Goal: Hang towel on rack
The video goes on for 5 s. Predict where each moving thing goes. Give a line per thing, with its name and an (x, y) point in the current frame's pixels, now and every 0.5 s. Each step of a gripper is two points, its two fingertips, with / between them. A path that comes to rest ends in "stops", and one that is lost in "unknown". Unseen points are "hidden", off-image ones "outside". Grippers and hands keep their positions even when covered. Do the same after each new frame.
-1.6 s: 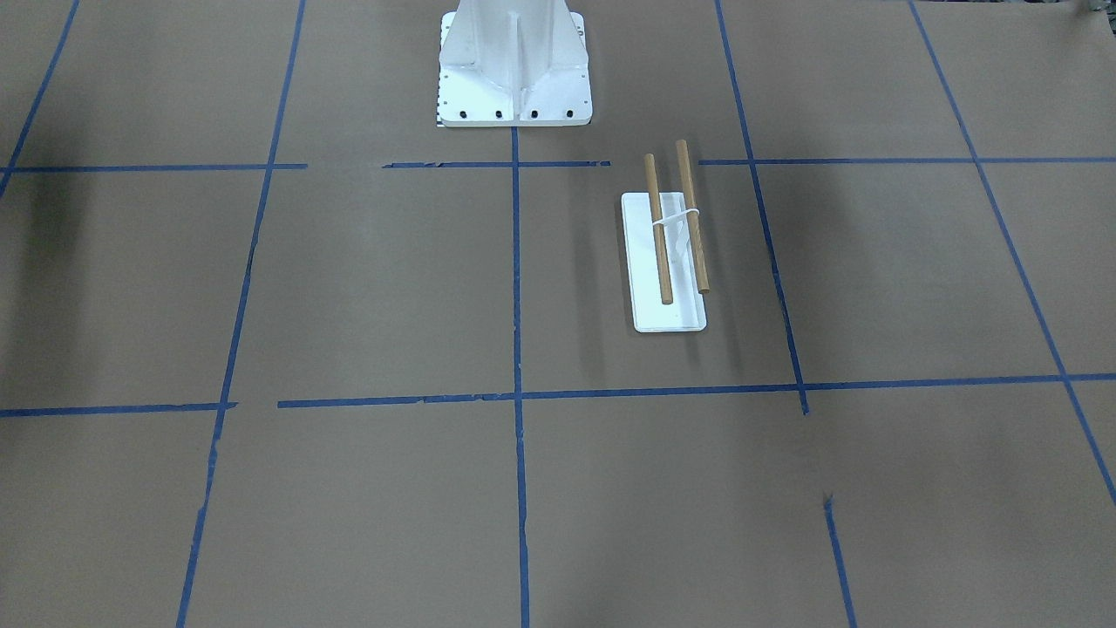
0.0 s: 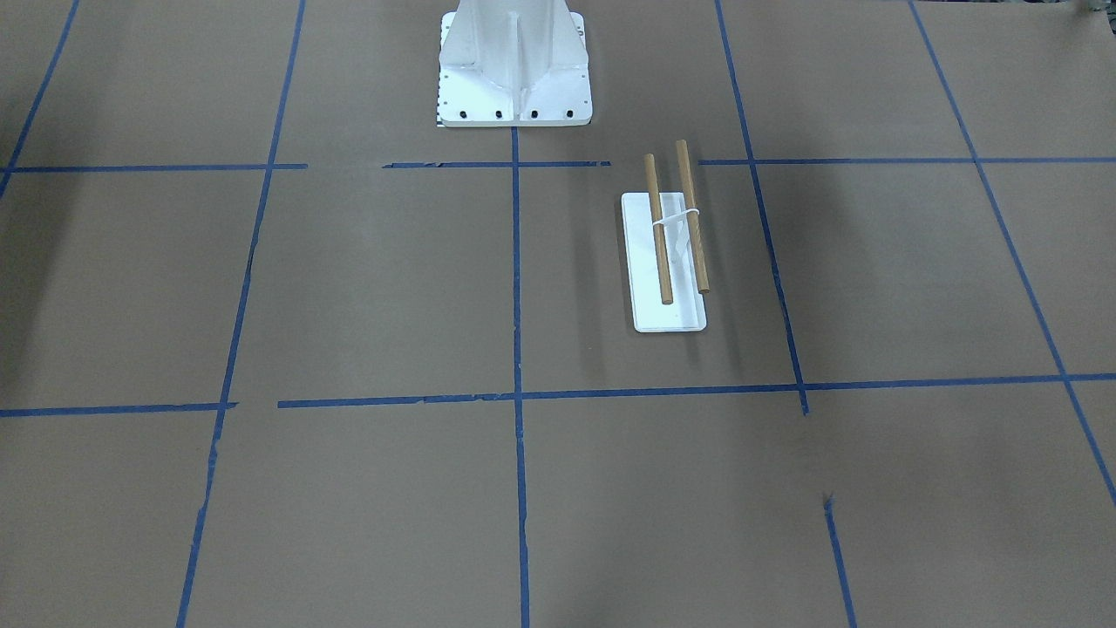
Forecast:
purple towel: hidden hidden hidden hidden hidden hidden hidden (382, 279) (445, 258) (524, 229) (538, 214)
robot's left gripper: outside outside outside outside outside outside outside/(1101, 277) (993, 301)/(938, 277) (796, 269)/(749, 244) (730, 253)/(681, 228) (658, 262)/(611, 239)
robot's right gripper: outside outside outside outside outside outside (101, 224)/(99, 225) (315, 220)/(314, 221) (449, 196)/(448, 197) (532, 154)/(531, 155) (562, 130)/(561, 131)

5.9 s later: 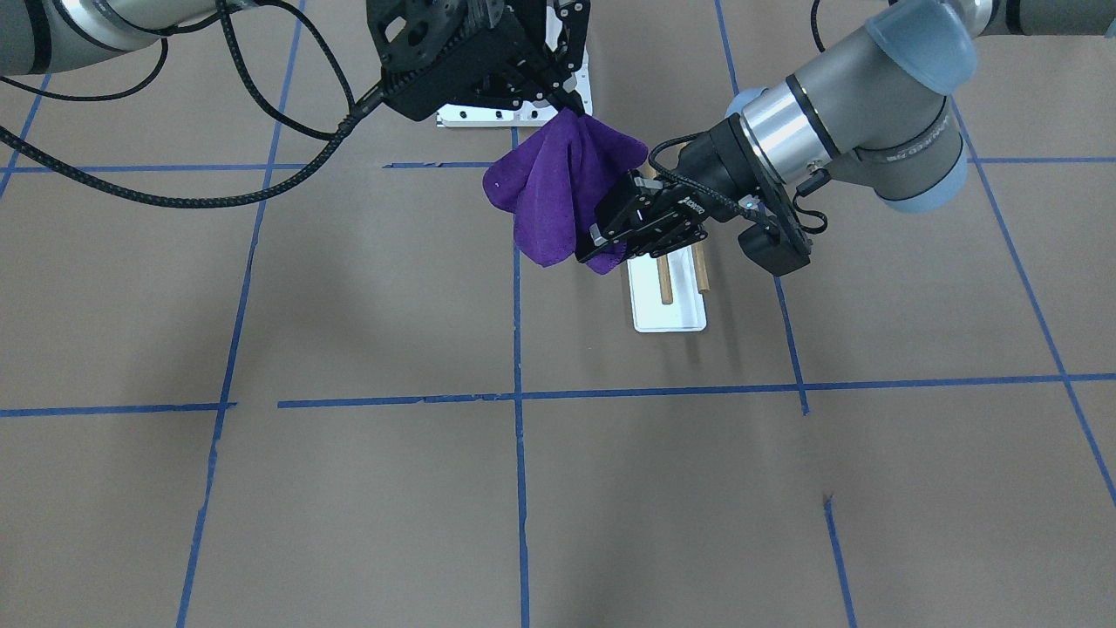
purple towel: (563, 187) (603, 253) (642, 317) (651, 267) (660, 218) (670, 209) (680, 214) (679, 218) stops
robot's left gripper: (601, 263)/(578, 252) (589, 256)/(588, 256) (591, 251)/(590, 251) (588, 203)/(587, 202) (671, 145)/(670, 144) (751, 182)/(751, 181) (769, 209)/(768, 209) (794, 237)/(787, 230) (897, 269)/(872, 251) (1076, 307)/(1031, 289) outside
robot's right gripper: (577, 115)/(576, 116) (579, 114)/(575, 116) (560, 110)/(509, 141) (481, 134)/(408, 178) (441, 164)/(368, 202) (372, 208)/(300, 236) (326, 238)/(257, 258) (287, 257)/(219, 271) (195, 293)/(130, 296) outside outside

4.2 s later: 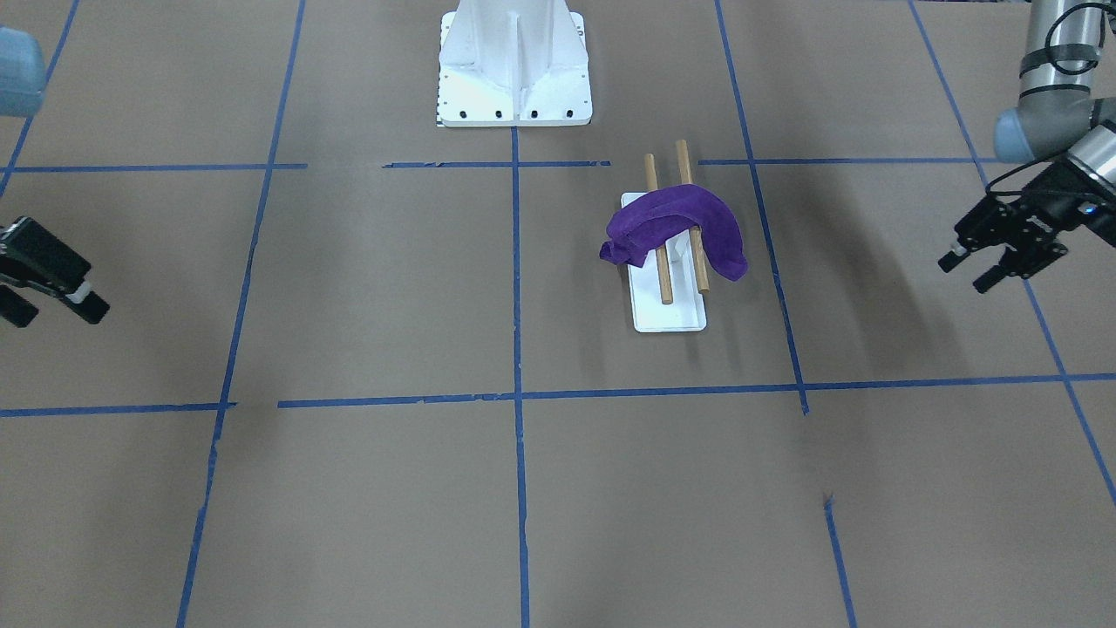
robot's left gripper: (974, 289)/(941, 269) outside/(1097, 289) outside outside outside outside/(1073, 192) outside/(1069, 192) outside/(1068, 194) outside/(1074, 205) outside/(1077, 207) outside/(1077, 217)
robot's right gripper: (100, 306)/(33, 307) outside outside outside outside outside outside outside outside outside outside

